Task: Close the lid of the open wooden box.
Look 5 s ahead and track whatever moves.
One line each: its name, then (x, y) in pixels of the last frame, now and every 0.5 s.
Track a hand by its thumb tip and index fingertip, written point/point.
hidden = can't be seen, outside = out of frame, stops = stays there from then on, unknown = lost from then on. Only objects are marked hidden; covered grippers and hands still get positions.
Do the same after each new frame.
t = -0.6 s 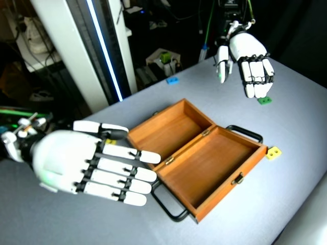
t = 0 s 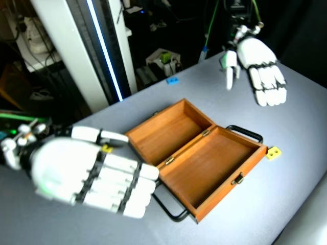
wooden box lid: (211, 167) (211, 167) (211, 167) (210, 166) (208, 160) (202, 143) (196, 127) (183, 114) (177, 111) (176, 112) (174, 113)
left robot hand: (128, 140)/(158, 173) (133, 159)/(162, 194) (138, 179)/(166, 215) (144, 186)/(170, 222) (148, 175)/(175, 208) (150, 162)/(179, 193) (151, 149)/(184, 179) (140, 130)/(176, 154) (134, 127)/(170, 143) (130, 130)/(167, 141) (124, 131)/(162, 145)
right robot hand: (229, 89)/(263, 106) (229, 104)/(260, 121) (229, 119)/(258, 137) (228, 125)/(256, 144) (224, 118)/(255, 139) (223, 108)/(253, 134) (223, 97)/(252, 128) (219, 87)/(244, 119) (214, 88)/(239, 113) (209, 90)/(232, 113) (206, 89)/(228, 113)

